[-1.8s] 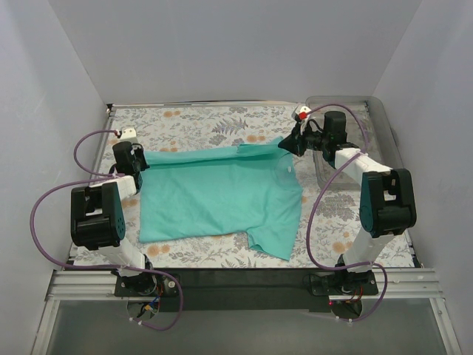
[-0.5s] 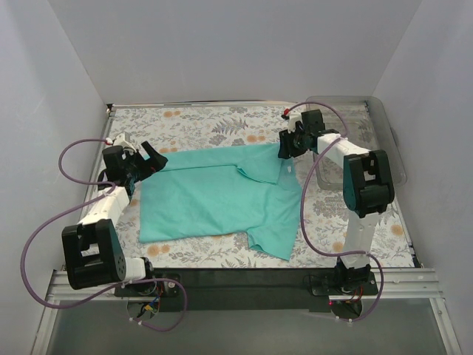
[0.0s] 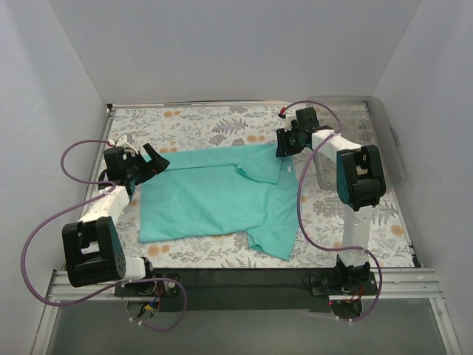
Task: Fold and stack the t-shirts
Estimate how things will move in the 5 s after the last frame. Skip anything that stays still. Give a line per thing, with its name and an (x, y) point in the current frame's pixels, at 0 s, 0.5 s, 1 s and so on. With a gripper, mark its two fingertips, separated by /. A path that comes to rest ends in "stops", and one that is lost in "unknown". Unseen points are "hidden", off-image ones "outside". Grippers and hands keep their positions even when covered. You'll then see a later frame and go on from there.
robot's left gripper: (151, 171)/(168, 161) (151, 171)/(168, 161) (151, 171)/(168, 161) (149, 168)/(167, 158) (147, 170)/(166, 161) (157, 188)/(169, 168) (157, 212)/(167, 186) (153, 223)/(164, 197) (153, 225)/(164, 199) (154, 226)/(164, 200) (152, 227)/(162, 203)
robot's right gripper: (277, 155)/(284, 153) (280, 157)/(282, 157) (279, 160)/(288, 157) (258, 156)/(260, 153) (240, 170)/(241, 168) (261, 182)/(262, 169) (291, 256)/(281, 239) (292, 262)/(284, 251) (291, 263)/(285, 255) (286, 263)/(283, 259) (281, 253)/(280, 251)

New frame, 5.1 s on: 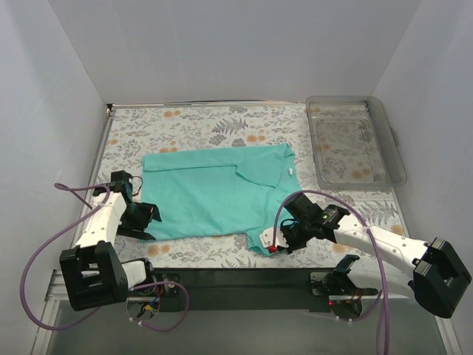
teal t-shirt: (223, 196) (223, 195) (223, 195) (223, 195) (223, 192) (220, 183) (220, 179) (220, 175) (221, 176) (221, 181) (221, 185)
robot's left gripper: (154, 239)/(159, 222) (149, 242)/(153, 233) (145, 244)/(148, 235) (144, 241)/(145, 237) (141, 225)/(142, 223) (140, 203)/(141, 200) (144, 183)/(145, 181) (139, 161)/(140, 159) (140, 163)/(141, 161) (149, 202)/(150, 199) (140, 207)/(141, 205)
robot's right gripper: (281, 247)/(280, 245) (283, 244)/(282, 242) (283, 243)/(282, 241) (283, 243)/(283, 241) (280, 235)/(279, 233) (291, 190)/(291, 187) (295, 167)/(295, 164) (289, 161)/(290, 159) (279, 179)/(279, 176) (287, 219)/(286, 217) (285, 213)/(284, 210)

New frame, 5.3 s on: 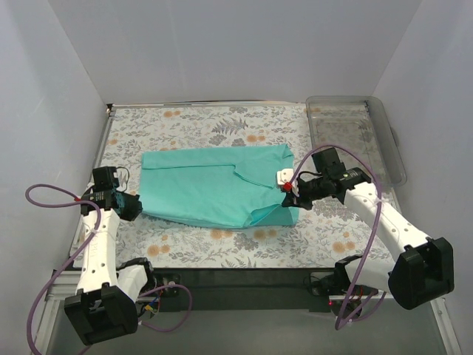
robot's left gripper: (139, 211)/(140, 208) (142, 209)/(143, 206) (141, 201)/(142, 199) (140, 196)/(141, 193) (141, 192)/(142, 189) stops
robot's right gripper: (282, 206)/(282, 203) (285, 193)/(285, 191) (284, 186)/(284, 184) (285, 180)/(285, 179) (283, 177)/(283, 175) (280, 170)/(280, 168) (279, 169)/(280, 167) (279, 167)/(279, 166) stops

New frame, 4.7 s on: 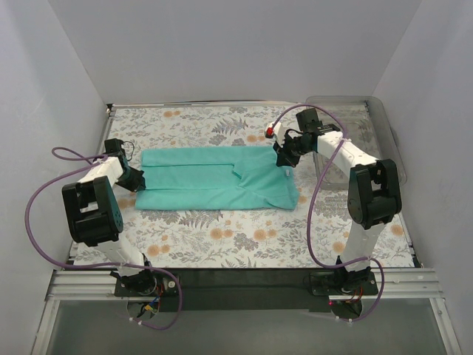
robot's left gripper: (142, 189)/(144, 187) (143, 188)/(144, 186) (142, 186)/(144, 184) (142, 187)/(144, 183) (127, 163)/(141, 145) (136, 177)/(153, 162) (138, 180)/(155, 166) (138, 186)/(155, 171) (137, 184)/(153, 169) (138, 184)/(154, 168) (140, 180)/(156, 165)
robot's right gripper: (277, 165)/(278, 163) (277, 165)/(277, 164) (277, 165)/(277, 164) (277, 167)/(278, 163) (272, 158)/(278, 148) (271, 180)/(274, 168) (272, 180)/(275, 169) (274, 181)/(278, 170) (275, 181)/(279, 170) (276, 180)/(280, 171) (272, 145)/(282, 139)

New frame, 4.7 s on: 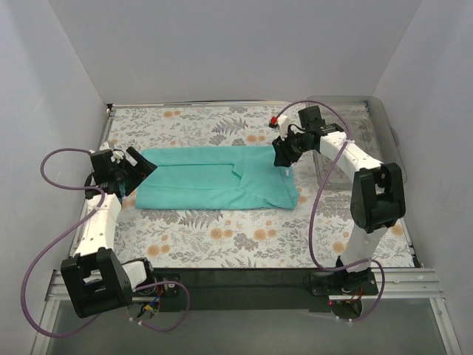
teal t-shirt: (217, 177) (217, 177) (217, 177) (217, 178) (217, 178) (217, 178) (219, 188) (213, 191) (212, 191) (212, 189) (212, 185)
robot's left gripper: (140, 181)/(155, 166) (141, 180)/(156, 165) (143, 177)/(158, 162) (139, 164)/(153, 152) (139, 164)/(149, 157) (142, 164)/(144, 163) (141, 193)/(143, 191) (124, 198)/(134, 189) (111, 180)/(128, 163) (121, 181)/(138, 165) (122, 180)/(139, 164)
robot's right gripper: (274, 165)/(279, 158) (273, 143)/(284, 137) (269, 148)/(278, 142) (267, 151)/(274, 144) (267, 152)/(274, 147) (267, 148)/(275, 143) (272, 163)/(279, 157) (266, 156)/(273, 150) (261, 144)/(269, 139) (263, 145)/(271, 140) (268, 145)/(270, 144)

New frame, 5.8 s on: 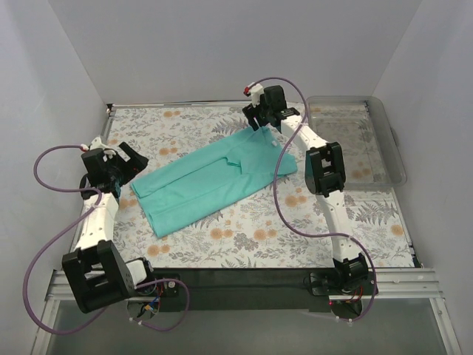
teal t-shirt: (211, 178) (211, 178) (211, 178) (211, 178) (211, 178) (218, 184) (230, 193) (232, 195) stops
robot's left gripper: (130, 172)/(146, 159) (122, 166)/(140, 152) (105, 172)/(124, 153) (88, 177)/(105, 153) (86, 177)/(104, 153) (91, 175)/(110, 153) (121, 164)/(140, 150) (178, 167)/(190, 156) (210, 152)/(222, 146) (218, 149)/(228, 146) (225, 150)/(227, 150)
robot's right gripper: (251, 123)/(263, 113) (238, 169)/(234, 146) (199, 234)/(189, 217) (176, 236)/(169, 223) (173, 234)/(170, 227) (177, 233)/(176, 231) (225, 257)/(224, 256) (259, 251)/(243, 233) (277, 177)/(285, 157) (289, 168)/(300, 154) (288, 168)/(300, 154)

